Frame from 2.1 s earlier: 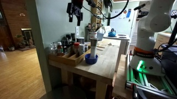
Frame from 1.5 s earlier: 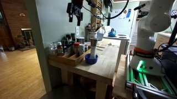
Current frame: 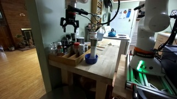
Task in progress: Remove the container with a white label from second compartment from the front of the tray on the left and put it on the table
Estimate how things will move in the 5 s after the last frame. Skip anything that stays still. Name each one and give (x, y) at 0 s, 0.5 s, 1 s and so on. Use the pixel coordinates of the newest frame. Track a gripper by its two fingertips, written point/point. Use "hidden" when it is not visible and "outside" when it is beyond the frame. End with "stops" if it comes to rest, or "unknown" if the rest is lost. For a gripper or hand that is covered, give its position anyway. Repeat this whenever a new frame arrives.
gripper: (75, 33)/(65, 33) (77, 32)/(67, 32) (77, 32)/(67, 33) (77, 35)/(67, 35) (77, 39)/(66, 40) (74, 41)/(64, 40) (75, 43)/(65, 42) (74, 44)/(64, 43) stops

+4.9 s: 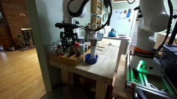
spice container with white label: (69, 50) (69, 50) (69, 50) (68, 47) (69, 38) (79, 31) (91, 32) (93, 33) (94, 35) (94, 38) (93, 40)
gripper: (74, 45)/(65, 44) (73, 46)/(65, 45) (70, 46)/(65, 46) (70, 43)/(65, 43) (71, 34)/(65, 34) (82, 27)/(77, 27) (93, 28)/(88, 28) (94, 28)/(89, 28) (96, 30)/(92, 30) (96, 36)/(92, 36) (96, 40)/(92, 40)

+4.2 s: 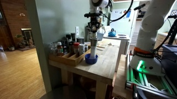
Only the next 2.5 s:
spice container with white label: (95, 36) (94, 39) (93, 41) (92, 44) stops
gripper: (96, 32)/(92, 32) (96, 38)/(92, 38) (95, 41)/(91, 40) (94, 42)/(90, 42) (92, 43)/(88, 42) (94, 41)/(87, 40)

